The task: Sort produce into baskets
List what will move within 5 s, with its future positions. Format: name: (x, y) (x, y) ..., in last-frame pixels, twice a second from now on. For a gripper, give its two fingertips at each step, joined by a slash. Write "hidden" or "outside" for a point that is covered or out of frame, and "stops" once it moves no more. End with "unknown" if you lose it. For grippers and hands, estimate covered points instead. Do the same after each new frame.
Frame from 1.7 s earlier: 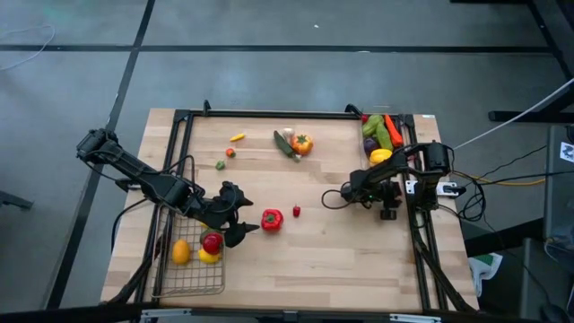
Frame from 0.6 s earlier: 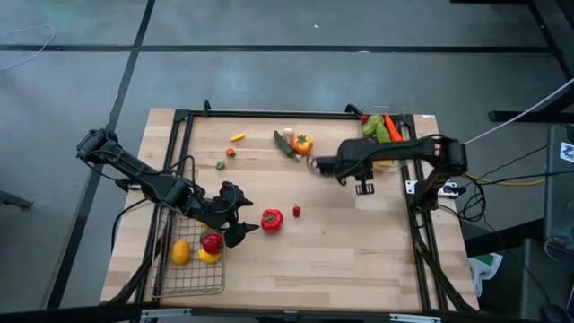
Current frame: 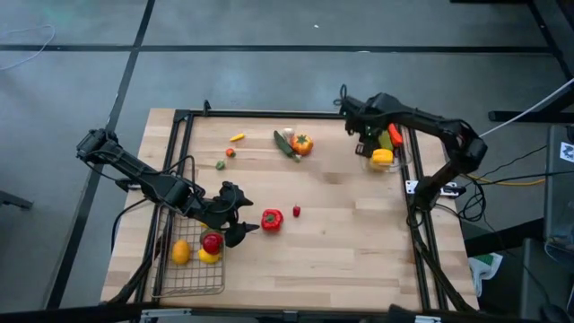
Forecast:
robot's left gripper: (254, 205)/(259, 227) (254, 204)/(259, 226) (254, 204)/(259, 226) (254, 204)/(259, 226) (261, 194)/(266, 217) (263, 194)/(268, 217) (264, 176)/(272, 196) (264, 169)/(273, 188) (264, 168)/(274, 186) (263, 169)/(273, 188) (263, 173)/(272, 193)
robot's right gripper: (369, 140)/(371, 134) (372, 129)/(375, 124) (377, 125)/(381, 120) (375, 126)/(382, 117) (374, 127)/(381, 118) (368, 122)/(376, 113) (335, 126)/(340, 116) (321, 135)/(324, 122) (302, 156)/(303, 144) (286, 159)/(287, 146) (283, 152)/(286, 140)

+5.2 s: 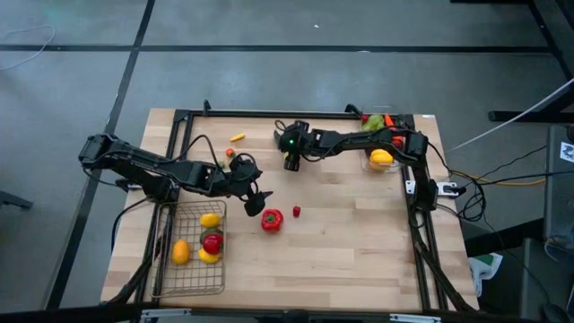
dark green cucumber: (284, 144) (284, 144) (283, 144) (282, 147) (280, 154) (278, 157) (275, 159) (272, 161) (305, 155) (338, 149) (370, 143)
robot's right gripper: (285, 150)/(288, 138) (285, 153)/(288, 142) (286, 154)/(289, 143) (288, 156)/(291, 145) (289, 168)/(291, 157) (285, 170)/(287, 159) (286, 168)/(286, 167) (288, 166)/(288, 165) (302, 156)/(302, 156) (344, 141)/(344, 141) (387, 133)/(387, 133)

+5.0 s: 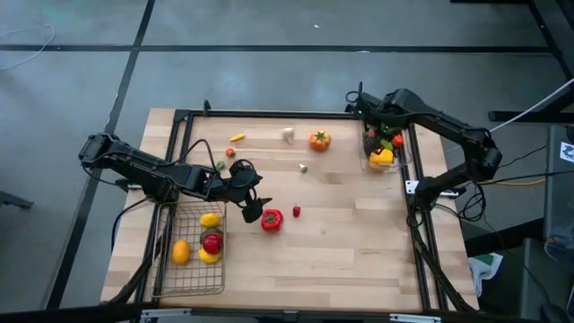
large orange tomato: (320, 141) (320, 141) (320, 141) (320, 141) (320, 141) (319, 141) (310, 144) (288, 149) (272, 152) (265, 151) (265, 151)
robot's left gripper: (263, 179)/(272, 199) (263, 179)/(272, 199) (263, 179)/(272, 199) (263, 179)/(272, 199) (263, 179)/(272, 199) (263, 179)/(272, 199) (263, 179)/(272, 199) (263, 179)/(272, 199) (263, 178)/(272, 198) (264, 172)/(274, 191) (262, 145)/(276, 158)
robot's right gripper: (387, 133)/(387, 133) (390, 131)/(391, 131) (385, 135)/(392, 128) (363, 130)/(368, 122) (344, 124)/(349, 117) (336, 129)/(341, 122) (324, 141)/(328, 134) (303, 155)/(305, 147) (285, 163)/(287, 155) stops

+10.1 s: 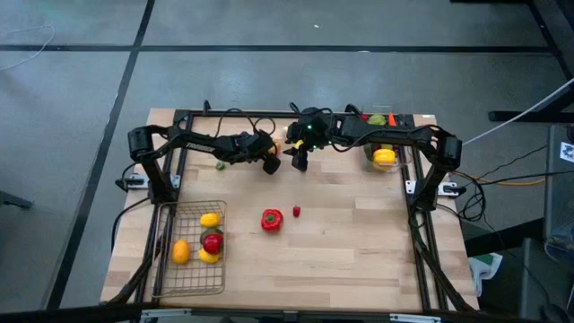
large orange tomato: (270, 150) (254, 155) (232, 179) (205, 213) (191, 222) hidden hidden hidden hidden (189, 231) (189, 231)
robot's left gripper: (263, 146)/(275, 156) (255, 140)/(266, 151) (224, 179)/(230, 192) (191, 215)/(198, 227) (179, 220)/(190, 233) (181, 221)/(194, 234) (181, 220)/(197, 236) (182, 221)/(198, 238) (179, 228)/(192, 246) (201, 218)/(212, 234) (210, 204)/(222, 220)

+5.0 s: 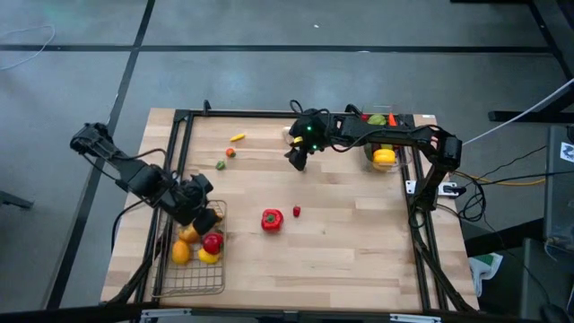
red bell pepper: (272, 220) (272, 220) (272, 220) (272, 220) (272, 220) (271, 219) (270, 219) (270, 216) (305, 181) (344, 142) (363, 124)
robot's left gripper: (210, 204)/(222, 220) (224, 194)/(233, 214) (225, 191)/(233, 211) stops
robot's right gripper: (285, 154)/(290, 145) (285, 155)/(291, 146) (275, 196)/(276, 185) (274, 222)/(274, 206) (266, 227)/(265, 211) (265, 223)/(264, 211) (266, 219)/(266, 214) (267, 214)/(267, 212) (300, 180)/(300, 179) (342, 137)/(343, 136) (363, 110)/(363, 110)

